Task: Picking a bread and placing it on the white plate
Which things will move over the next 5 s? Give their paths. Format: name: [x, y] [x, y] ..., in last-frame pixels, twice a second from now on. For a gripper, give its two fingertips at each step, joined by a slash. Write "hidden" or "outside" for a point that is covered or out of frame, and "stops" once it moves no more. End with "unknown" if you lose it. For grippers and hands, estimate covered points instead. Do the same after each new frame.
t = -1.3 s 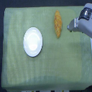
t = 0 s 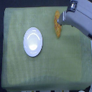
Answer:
golden oblong bread: [58, 24] [58, 24] [58, 24] [58, 24] [58, 24] [58, 24] [58, 24] [58, 24] [59, 26] [57, 29] [43, 34]
robot gripper: [61, 25]/[72, 26] [54, 17]/[65, 18] [52, 14]/[62, 15] [53, 16]/[62, 16] [53, 18]/[62, 18] [54, 19]/[62, 19] [55, 19]/[61, 19] [56, 19]/[60, 19] [58, 19]/[61, 19] [55, 22]/[59, 22] [41, 26]/[45, 26]

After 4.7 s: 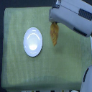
golden oblong bread: [54, 30] [37, 36] [30, 43] [31, 44] [32, 44] [32, 45] stops
robot gripper: [53, 23]/[56, 23] [35, 28]/[39, 29] [28, 36]/[31, 36] [29, 37]/[33, 37] [30, 37]/[34, 37] [28, 37]/[36, 38] [26, 32]/[37, 34] [28, 22]/[40, 23] [35, 18]/[48, 19] [51, 23]/[63, 24] [66, 27]/[79, 28]

